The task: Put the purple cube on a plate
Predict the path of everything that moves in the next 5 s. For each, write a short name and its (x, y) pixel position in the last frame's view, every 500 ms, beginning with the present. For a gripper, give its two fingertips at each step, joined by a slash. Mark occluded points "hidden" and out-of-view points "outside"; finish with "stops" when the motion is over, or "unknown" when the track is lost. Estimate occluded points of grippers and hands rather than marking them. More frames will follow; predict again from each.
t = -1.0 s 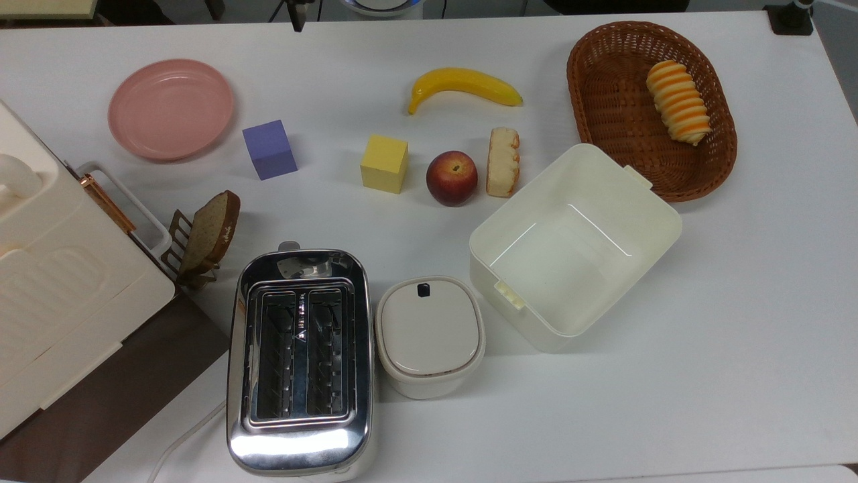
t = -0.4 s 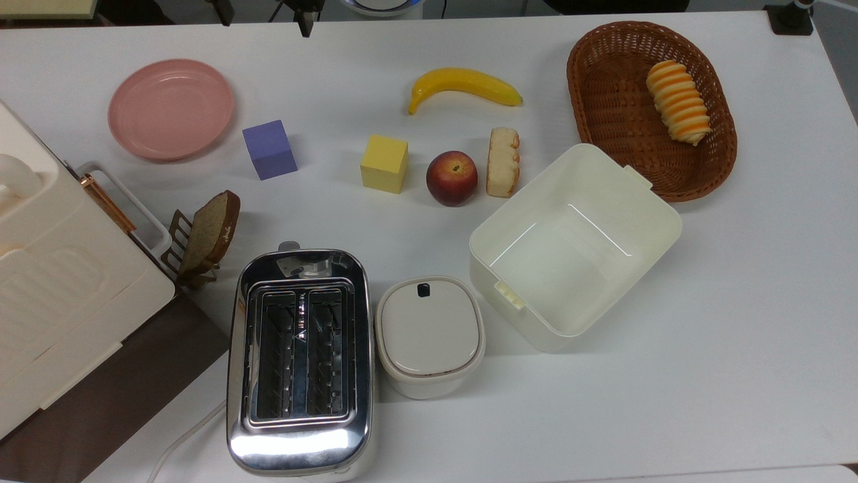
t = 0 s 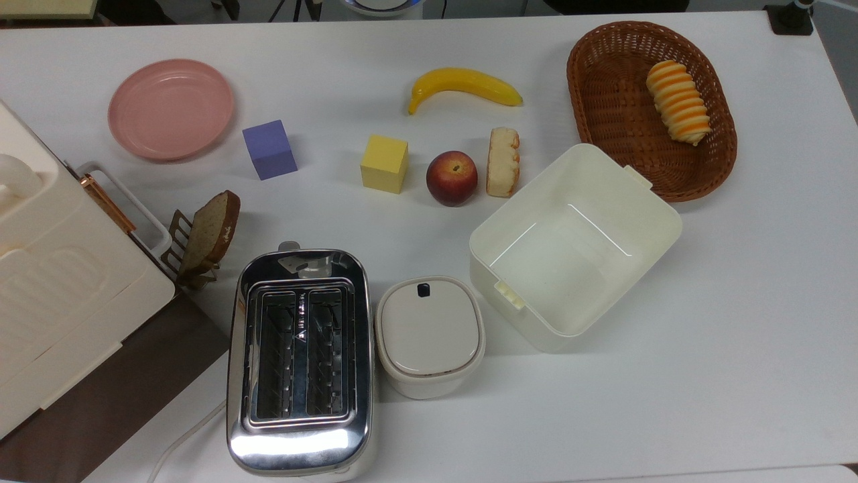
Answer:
purple cube: (269, 149) (269, 149) (269, 149) (271, 149) (273, 148) (278, 146) (279, 145) (283, 146) (255, 135) (192, 116) (154, 119)
gripper: (239, 13)/(310, 11) (229, 96)/(292, 88) (203, 133)/(262, 126) (220, 153)/(275, 145) (227, 153)/(282, 145) (238, 154)/(292, 144) (245, 155)/(299, 145) (258, 158)/(310, 146) (255, 151)/(289, 144) (163, 102)/(199, 96) (124, 87)/(180, 80)

